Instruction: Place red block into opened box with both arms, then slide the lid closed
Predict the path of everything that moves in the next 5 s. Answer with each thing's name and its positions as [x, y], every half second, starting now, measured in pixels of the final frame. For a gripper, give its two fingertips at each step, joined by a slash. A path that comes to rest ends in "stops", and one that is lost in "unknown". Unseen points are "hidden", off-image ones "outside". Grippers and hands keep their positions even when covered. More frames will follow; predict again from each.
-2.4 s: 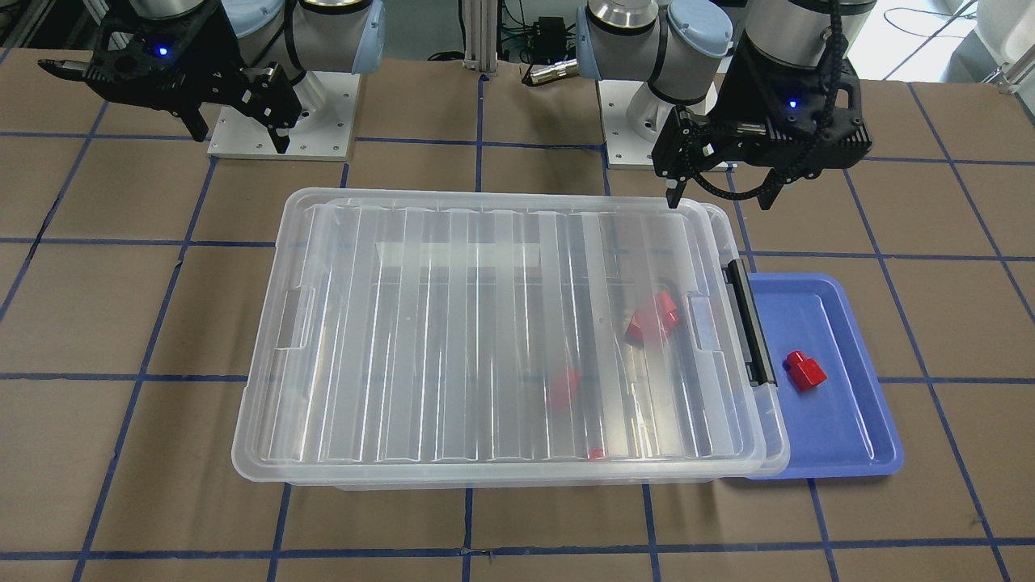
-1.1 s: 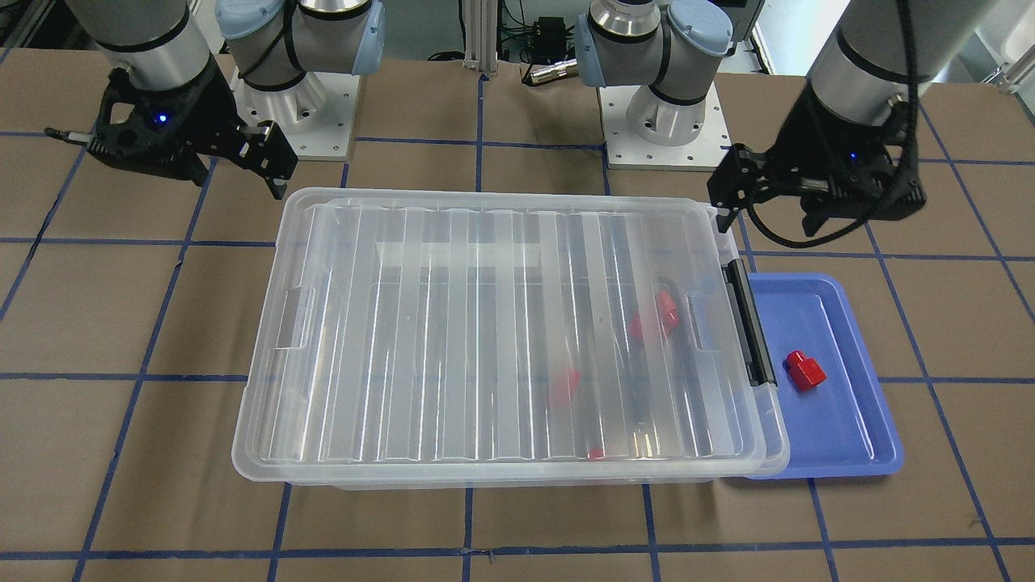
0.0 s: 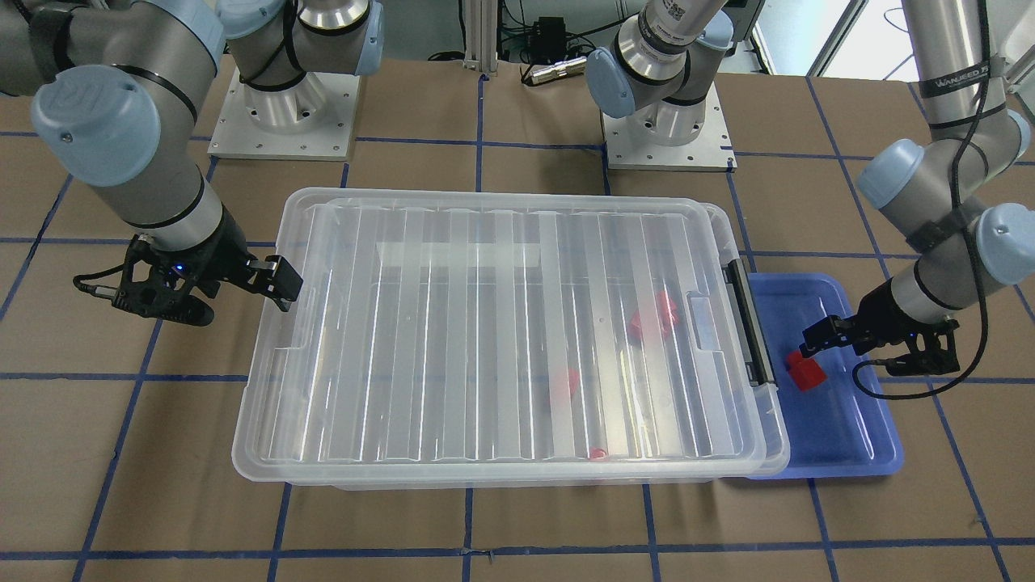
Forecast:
red block: [804, 370] [804, 370] [804, 370] [814, 367] [808, 357] [760, 345] [715, 337] [683, 348] [650, 358] [643, 363] [639, 365]
clear ribbed plastic lid: [500, 331] [481, 331] [462, 331] [436, 331] [404, 329] [374, 328] [349, 326] stops
robot's left gripper: [850, 350]/[802, 351] [829, 363]/[781, 367] [821, 375]/[776, 378] [816, 375]/[798, 377] [864, 363]/[844, 364] [824, 349]/[798, 347] [713, 335]/[687, 333] [672, 351]/[648, 349] [659, 367]/[636, 365] [653, 365]/[632, 364] [664, 362]/[632, 362]
robot's right gripper: [286, 303]/[219, 291] [275, 308]/[208, 295] [251, 309]/[182, 298] [215, 307]/[143, 298] [170, 303]/[94, 296] [140, 298]/[63, 294] [130, 297]/[53, 293] [126, 295]/[49, 292] [113, 278]/[32, 274] [109, 240]/[26, 232] [111, 229]/[28, 218]

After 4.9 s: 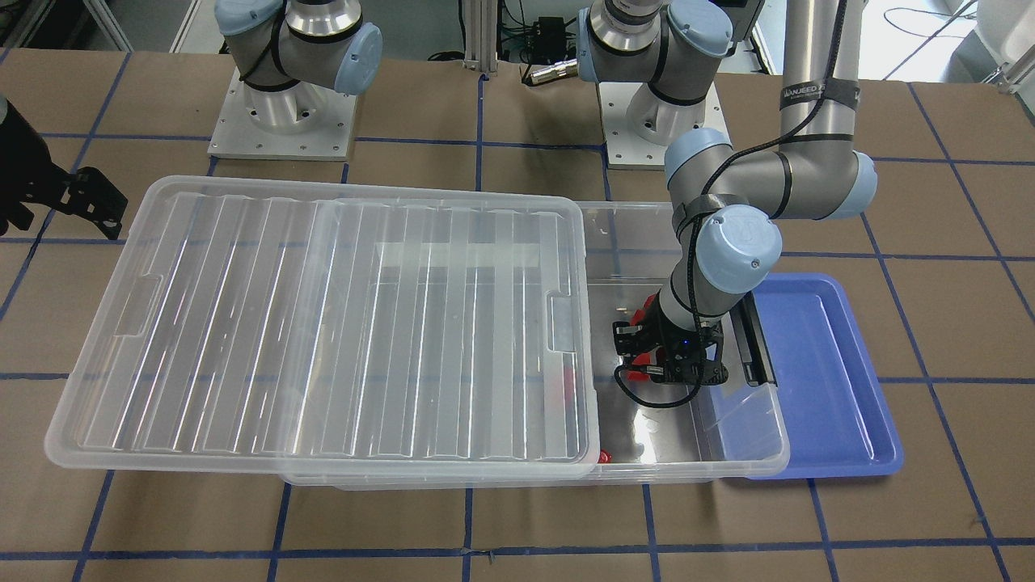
clear ribbed plastic lid: [343, 325] [343, 325] [343, 325] [343, 325] [343, 325] [343, 325] [343, 325] [370, 327] [414, 330] [447, 331] [480, 331]
robot's left gripper: [655, 360]/[631, 359] [690, 363]/[630, 364] [709, 333]/[642, 333] [743, 255]/[666, 253] [757, 215]/[677, 212] [758, 224]/[679, 223] [755, 227]/[676, 226] stops
robot's right gripper: [113, 231]/[30, 221] [109, 227]/[26, 217] [111, 229]/[28, 219] [116, 240]/[36, 230] [91, 252]/[12, 238] [90, 266]/[15, 252] [104, 279]/[32, 267] [131, 288]/[60, 279] [176, 293]/[105, 285] [228, 296]/[157, 285] [256, 294]/[186, 281]

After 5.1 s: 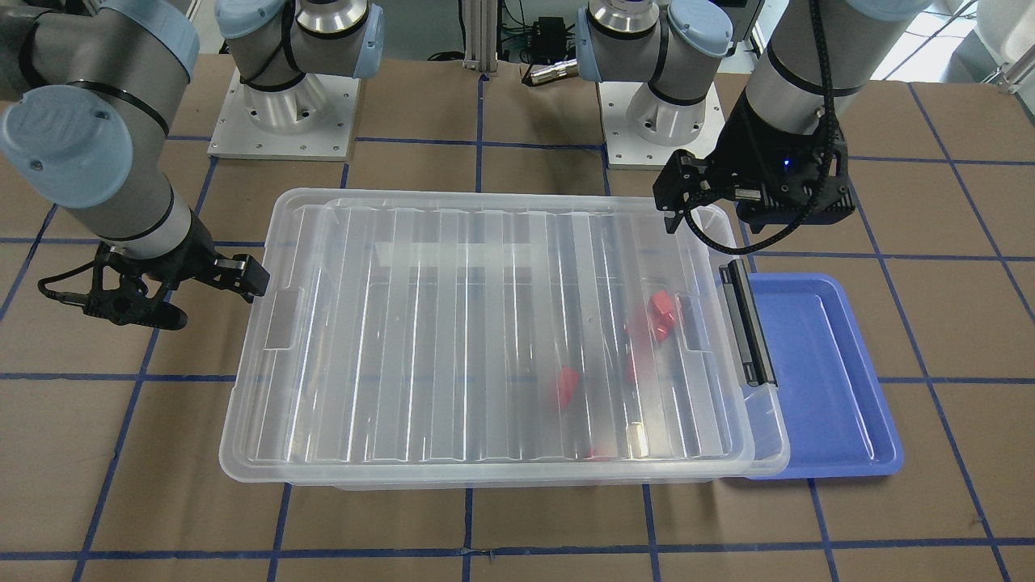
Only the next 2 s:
robot's right gripper: [259, 293]/[189, 281] [262, 292]/[192, 280] [240, 254]/[163, 240] [264, 188]/[189, 171] [280, 166]/[203, 154]

